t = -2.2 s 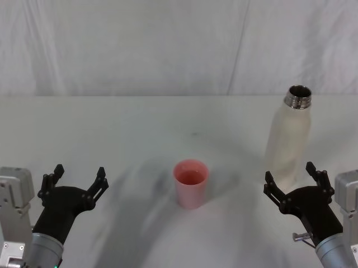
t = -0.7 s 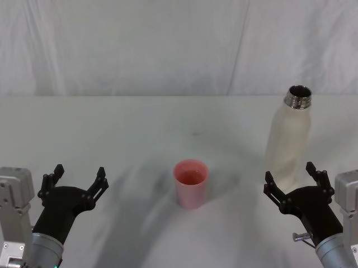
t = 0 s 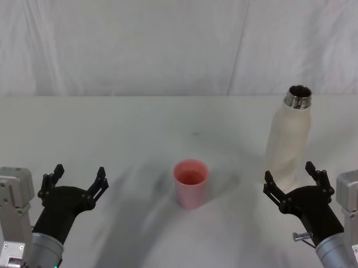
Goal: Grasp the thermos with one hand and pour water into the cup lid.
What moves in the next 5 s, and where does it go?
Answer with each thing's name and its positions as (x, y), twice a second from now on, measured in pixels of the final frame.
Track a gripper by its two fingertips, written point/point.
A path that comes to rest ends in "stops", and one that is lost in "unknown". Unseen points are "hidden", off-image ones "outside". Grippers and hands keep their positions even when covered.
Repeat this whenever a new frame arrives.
robot's right gripper: (268, 170)/(306, 162) (271, 166)/(309, 160) (270, 157)/(306, 150) (269, 152)/(304, 146) (268, 151)/(302, 144) (269, 150)/(302, 144) (268, 146)/(301, 140) stops

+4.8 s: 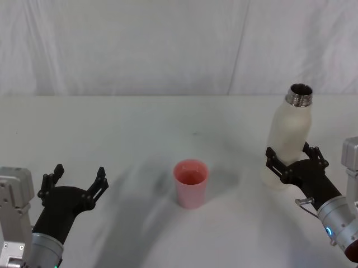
cream thermos bottle: (287, 138) (284, 135) (286, 128) (286, 125) (282, 130) (278, 135) (273, 139) (268, 146) (267, 149) (266, 148) (265, 146)
robot's right gripper: (269, 146)/(300, 140) (266, 144)/(298, 135) (270, 141)/(303, 127) (272, 142)/(304, 125) (271, 144)/(303, 124) (267, 148)/(295, 124) (264, 154)/(290, 128) (263, 160)/(284, 132) (263, 162)/(281, 133) (262, 160)/(278, 132) (259, 158)/(273, 130)

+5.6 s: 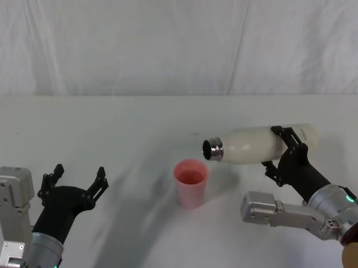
cream thermos bottle: (263, 143) (263, 141) (263, 139) (262, 137) (260, 134) (258, 133) (258, 133) (261, 132) stops
robot's right gripper: (261, 156)/(273, 127) (261, 153)/(272, 124) (261, 152)/(271, 123) (261, 149)/(271, 120) (260, 147)/(269, 118) (258, 145)/(266, 116) (259, 146)/(266, 117) (262, 144)/(269, 116) stops

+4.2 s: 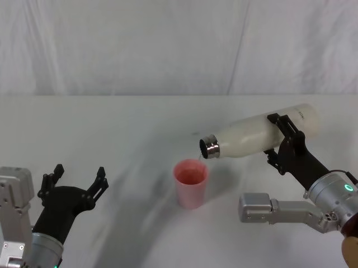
robot's right gripper: (262, 144)/(270, 115) (262, 143)/(269, 115) (262, 144)/(269, 115) (262, 143)/(269, 115) (262, 144)/(269, 115) (262, 144)/(269, 116) (262, 145)/(269, 116) (261, 144)/(268, 116) (261, 144)/(268, 116) (258, 144)/(268, 115) (257, 139)/(274, 109)

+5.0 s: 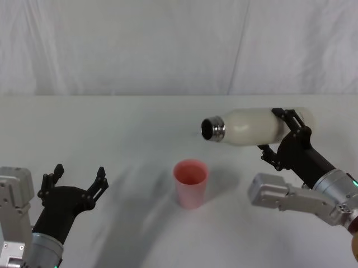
cream thermos bottle: (260, 127) (281, 113) (301, 105) (302, 114) (302, 121) (299, 124) (294, 127) (289, 129) (284, 130) (279, 132) (278, 134)
robot's right gripper: (257, 139)/(274, 109) (268, 126)/(299, 101) (282, 119)/(317, 106) (284, 125)/(316, 119) (281, 133)/(311, 128) (279, 135)/(310, 130) (274, 136)/(305, 131) (270, 139)/(300, 133) (264, 141)/(294, 132) (262, 143)/(292, 134) (261, 145)/(291, 136)

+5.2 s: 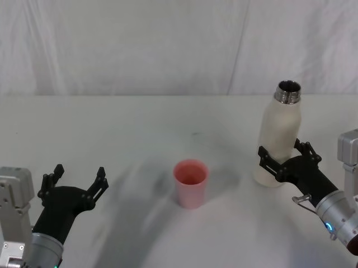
robot's right gripper: (260, 145)/(290, 137) (259, 146)/(289, 138) (259, 147)/(289, 139) (260, 147)/(289, 139) (259, 147)/(289, 139) (259, 148)/(290, 139) (259, 147)/(290, 139) (259, 148)/(290, 140) (257, 154)/(288, 146) (258, 157)/(288, 149) (260, 160)/(291, 151)

